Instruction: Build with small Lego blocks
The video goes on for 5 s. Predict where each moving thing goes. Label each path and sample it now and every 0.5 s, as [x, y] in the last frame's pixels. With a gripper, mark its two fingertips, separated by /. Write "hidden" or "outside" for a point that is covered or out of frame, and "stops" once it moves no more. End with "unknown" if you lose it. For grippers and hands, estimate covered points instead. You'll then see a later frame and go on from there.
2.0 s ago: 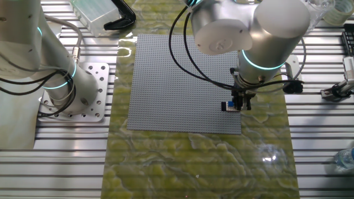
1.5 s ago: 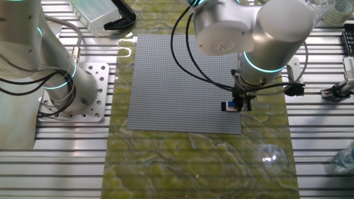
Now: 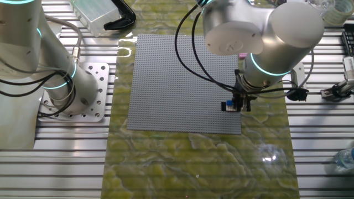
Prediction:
gripper: [234, 102]/[234, 105] [232, 101]/[232, 105] [231, 102]/[231, 105] [231, 102]/[231, 105] [231, 100]/[231, 107] [231, 92]/[232, 110] [234, 91]/[234, 105] [232, 97]/[232, 99] [230, 98]/[230, 98] [229, 99]/[229, 99] [229, 102]/[229, 102]

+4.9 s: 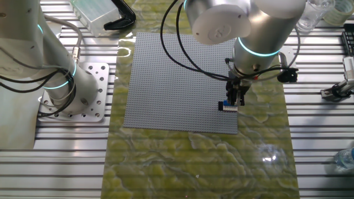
gripper: [229, 102]/[229, 102] [230, 103]/[230, 103] [230, 103]/[230, 103] [233, 102]/[233, 102] [246, 93]/[246, 93] [250, 85]/[251, 90] [253, 79]/[254, 84] [253, 77]/[253, 82] [252, 76]/[252, 81] [252, 73]/[253, 82] [251, 72]/[252, 82]

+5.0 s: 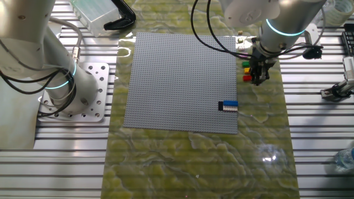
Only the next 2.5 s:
gripper: [251, 72]/[252, 82] [251, 73]/[252, 78] [251, 73]/[252, 78] [251, 74]/[251, 74] stops

